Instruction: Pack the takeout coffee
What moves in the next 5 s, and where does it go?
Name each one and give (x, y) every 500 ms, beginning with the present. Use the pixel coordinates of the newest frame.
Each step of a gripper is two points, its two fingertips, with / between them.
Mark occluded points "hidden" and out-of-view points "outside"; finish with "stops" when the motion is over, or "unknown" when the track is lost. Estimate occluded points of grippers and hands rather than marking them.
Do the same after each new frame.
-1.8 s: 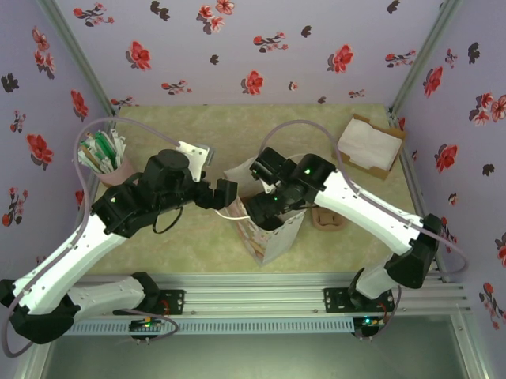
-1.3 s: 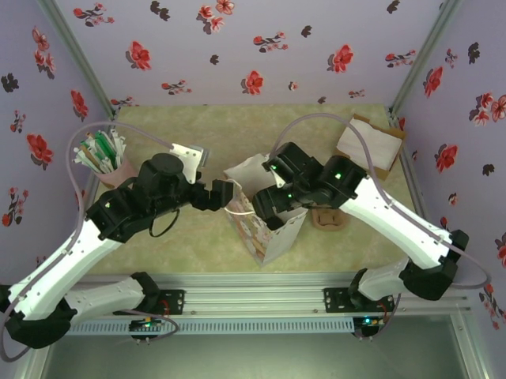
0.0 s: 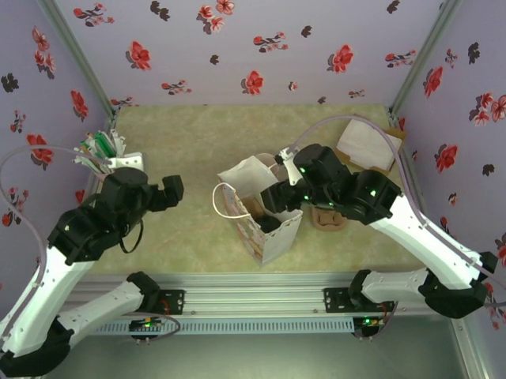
green straw: (109, 154) hidden hidden (109, 154) (109, 154) (105, 150) (122, 139) (155, 127) (186, 129) (216, 152) (247, 175)
robot's left gripper: (141, 184)/(175, 179) (94, 176)/(130, 161) (85, 168)/(109, 156) (89, 157)/(101, 152) (93, 156)/(99, 153) (90, 149)/(93, 147) (69, 133)/(73, 132) (102, 121)/(104, 119) (170, 132)/(171, 132) (197, 162)/(198, 162) (227, 163)/(229, 164)
robot's right gripper: (265, 194)/(284, 185) (251, 183)/(271, 174) (256, 187)/(276, 178) (262, 186)/(282, 178) (267, 185)/(286, 178) (268, 184)/(287, 177) (268, 184)/(287, 177) (270, 182)/(290, 176) (289, 172)/(312, 167) (303, 168)/(327, 166) (299, 172)/(323, 171)

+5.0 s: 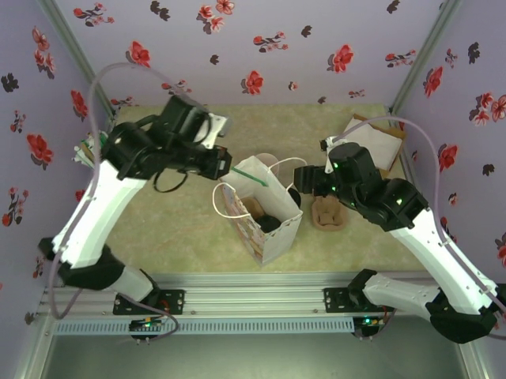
green straw: (247, 175) (258, 196) (257, 216) hidden hidden hidden hidden hidden hidden (249, 217) (246, 215)
robot's left gripper: (227, 163)/(229, 164) (249, 172)/(255, 176) (241, 163)/(265, 176) (230, 150)/(261, 165) (201, 152)/(233, 164) (180, 176)/(209, 183) (187, 208)/(205, 208) (205, 220)/(215, 218) (222, 212)/(229, 210) (221, 207)/(228, 204) (213, 200)/(220, 197)
robot's right gripper: (300, 172)/(323, 171) (294, 178)/(317, 175) (283, 182)/(305, 179) (282, 185)/(307, 180) (287, 184)/(314, 178) (307, 190)/(337, 186) (321, 214)/(346, 214) (317, 233)/(330, 235) (303, 232)/(316, 235) (296, 229)/(309, 231) (288, 225)/(301, 227)

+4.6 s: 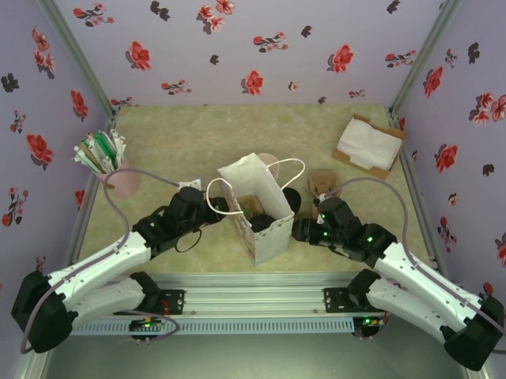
robot's left gripper: (220, 205)/(226, 203) (212, 198)/(218, 195) (211, 197)/(218, 194) (208, 199)/(214, 195) (184, 190)/(201, 183) (177, 167)/(202, 156) (206, 145)/(229, 137) (216, 141)/(237, 133) stops
robot's right gripper: (294, 228)/(307, 230) (286, 224)/(299, 226) (290, 223)/(304, 225) (304, 230)/(321, 233) (321, 191)/(340, 194) (346, 150)/(364, 157) (355, 138)/(368, 147) (361, 137)/(371, 144) (357, 144)/(369, 153) (359, 146)/(366, 151) (361, 145)/(366, 148)

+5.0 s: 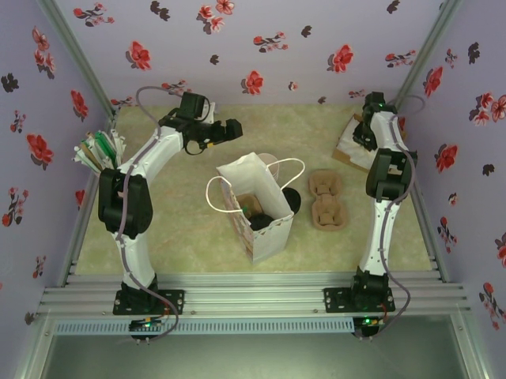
white napkin: (368, 144) (368, 141) (369, 133) (365, 122) (342, 103) (305, 115) (260, 147) (238, 172) (250, 185) (257, 188) (255, 192)
robot's left gripper: (219, 141)/(240, 134) (220, 141)/(241, 134) (216, 138)/(238, 131) (206, 135)/(229, 128) (200, 136)/(223, 133) (189, 156)/(211, 154) (183, 167)/(206, 164) (181, 171)/(205, 167) stops
robot's right gripper: (361, 145)/(366, 148) (364, 141)/(366, 142) (372, 132)/(372, 132) (371, 117)/(371, 117) (353, 97)/(354, 98) (301, 113)/(302, 113) (243, 148)/(244, 148) (251, 169)/(251, 169) (262, 180)/(262, 180) (269, 184)/(269, 184) (260, 193)/(260, 193)

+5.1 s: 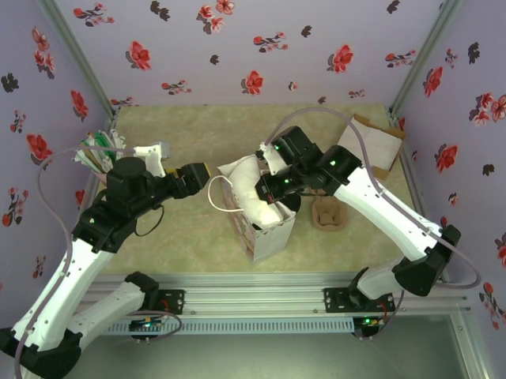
robot's left gripper: (184, 171)/(207, 166) (184, 170)/(208, 166) (185, 170)/(208, 166) (186, 169)/(209, 165) (185, 167)/(208, 163) (169, 169)/(193, 167) (155, 196)/(182, 189) (154, 195)/(183, 185) (141, 195)/(171, 189) (133, 199)/(162, 195) (136, 188)/(163, 184)
robot's right gripper: (258, 194)/(259, 194) (260, 190)/(260, 190) (260, 196)/(261, 195) (252, 200)/(262, 193) (247, 185)/(267, 173) (282, 169)/(316, 156) (312, 179)/(348, 170) (356, 165)/(390, 174) (372, 177)/(399, 194) (369, 184)/(393, 201) (360, 176)/(386, 189)

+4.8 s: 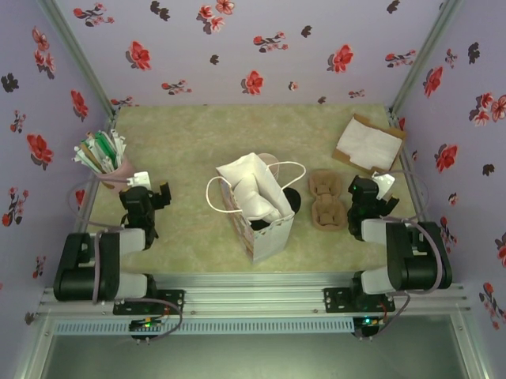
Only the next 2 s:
robot's left gripper: (133, 189)/(160, 184) (135, 177)/(162, 172) stops
robot's right gripper: (365, 180)/(390, 195) (349, 174)/(376, 183) stops

